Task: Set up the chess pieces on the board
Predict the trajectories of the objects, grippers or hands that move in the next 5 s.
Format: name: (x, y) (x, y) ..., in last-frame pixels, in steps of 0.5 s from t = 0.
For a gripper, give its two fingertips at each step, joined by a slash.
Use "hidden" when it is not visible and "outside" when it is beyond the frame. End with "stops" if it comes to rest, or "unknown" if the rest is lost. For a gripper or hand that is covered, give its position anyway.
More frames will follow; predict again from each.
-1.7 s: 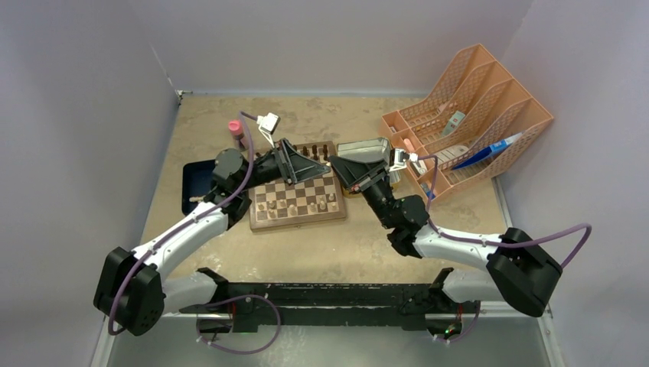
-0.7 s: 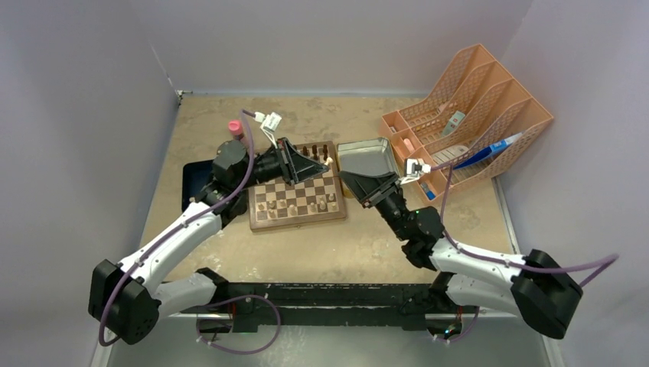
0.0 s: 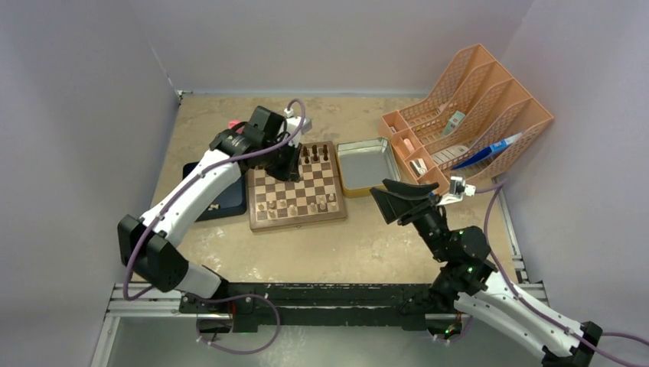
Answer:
robot's left gripper: (297, 178)/(299, 179) (294, 190)/(296, 191) (293, 194)/(294, 195) (289, 199)/(291, 199) (290, 201)/(292, 202) stops
robot's right gripper: (371, 187)/(383, 179) (377, 187)/(393, 180) (382, 185)/(398, 179) (386, 186)/(403, 179) stops

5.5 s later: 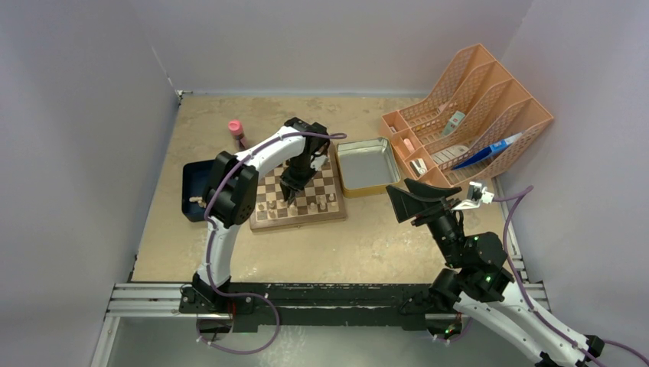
robot's left gripper: (288, 201)/(290, 203) (288, 201)/(290, 203) (288, 200)/(293, 203) (289, 199)/(294, 202) (293, 172)/(305, 179) (236, 145)/(249, 142) (211, 176)/(219, 168) (219, 177)/(228, 170) (214, 181)/(221, 173) (213, 198)/(218, 189) (199, 206)/(204, 200)
robot's right gripper: (387, 185)/(404, 178) (387, 185)/(404, 178) (388, 185)/(404, 178) (388, 184)/(404, 177) (386, 184)/(403, 177) (367, 187)/(387, 183) (364, 187)/(385, 183) (358, 181)/(385, 182) (354, 184)/(380, 184) (357, 197)/(381, 196) (356, 182)/(380, 182)

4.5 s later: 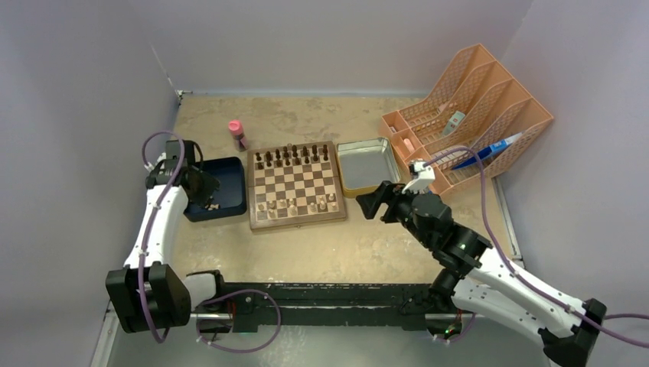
tall light wooden chess piece: hidden hidden (196, 199) (196, 199) (195, 200) (191, 193) hidden hidden hidden (283, 189) (284, 187)
robot's left gripper: (211, 198)/(217, 189) (199, 206)/(204, 200) (192, 195)/(196, 189) (199, 198)/(202, 193) (202, 203)/(204, 197) (202, 200)/(204, 197) (190, 181)/(193, 177) (232, 156)/(236, 154) (276, 182)/(279, 184) (285, 188)/(286, 192) (285, 187)/(287, 191)
robot's right gripper: (358, 196)/(381, 195) (355, 183)/(380, 182) (357, 186)/(382, 183) (354, 189)/(380, 187) (353, 188)/(380, 186) (353, 185)/(380, 184) (349, 177)/(376, 178) (320, 166)/(344, 166) (300, 161)/(313, 161) (283, 176)/(293, 175) (285, 181)/(288, 180)

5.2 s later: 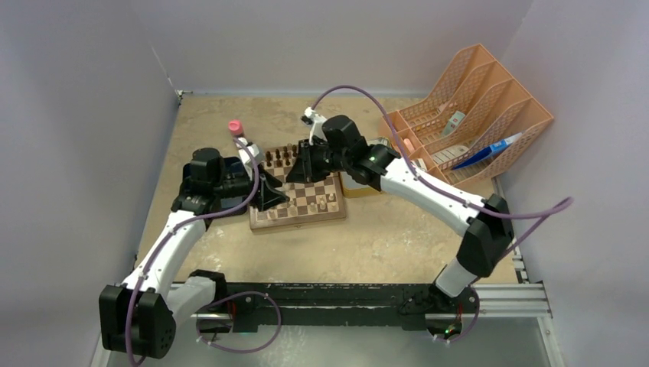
tall light wooden chess piece: (286, 187) (294, 187) (298, 191) (298, 198) (297, 206) hidden hidden hidden hidden hidden hidden
robot's left gripper: (283, 184)/(289, 197) (267, 171)/(283, 169) (235, 183)/(252, 167) (234, 186)/(253, 169) (235, 192)/(254, 175) stops
robot's right gripper: (288, 178)/(291, 177) (303, 174)/(306, 171) (301, 187)/(303, 184) (299, 195)/(300, 192) (299, 204)/(301, 201) stops

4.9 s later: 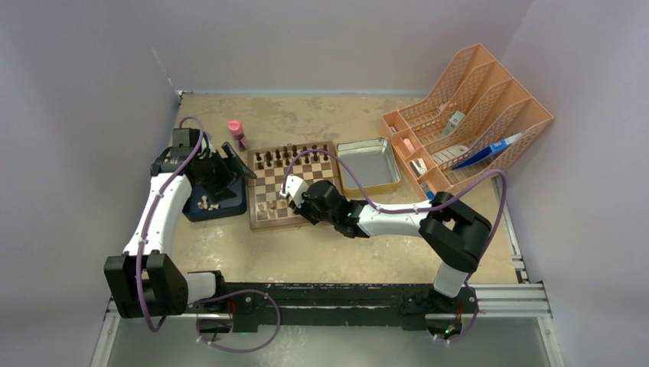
light wooden pawn: (201, 205) (201, 205) (201, 205) (201, 205) (201, 205) (201, 205) (201, 205) (200, 204) (199, 201) (197, 196) (210, 177)
robot's left gripper: (237, 193)/(255, 175) (237, 193)/(255, 176) (236, 194)/(254, 176) (223, 195)/(240, 176) (209, 197)/(217, 187) (196, 199)/(206, 190) (194, 203)/(201, 198) (195, 204)/(201, 200) (199, 204)/(202, 203) (194, 195)/(197, 193) (203, 179)/(206, 177)
robot's right gripper: (298, 209)/(300, 205) (298, 210)/(301, 204) (294, 207)/(301, 195) (293, 200)/(305, 183) (291, 179)/(303, 166) stops

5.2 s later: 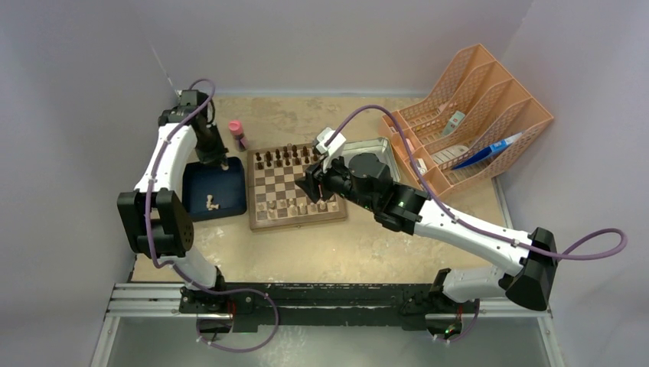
light wooden pawn: (224, 165) (279, 163) (302, 181) (302, 190) (301, 195) stops
robot's left gripper: (223, 165)/(225, 164) (278, 166)/(281, 166) (302, 184)/(305, 185) (301, 192)/(304, 192) (300, 196)/(303, 197) stops
robot's right gripper: (296, 180)/(307, 168) (308, 170)/(322, 159) (319, 161)/(334, 151) stops

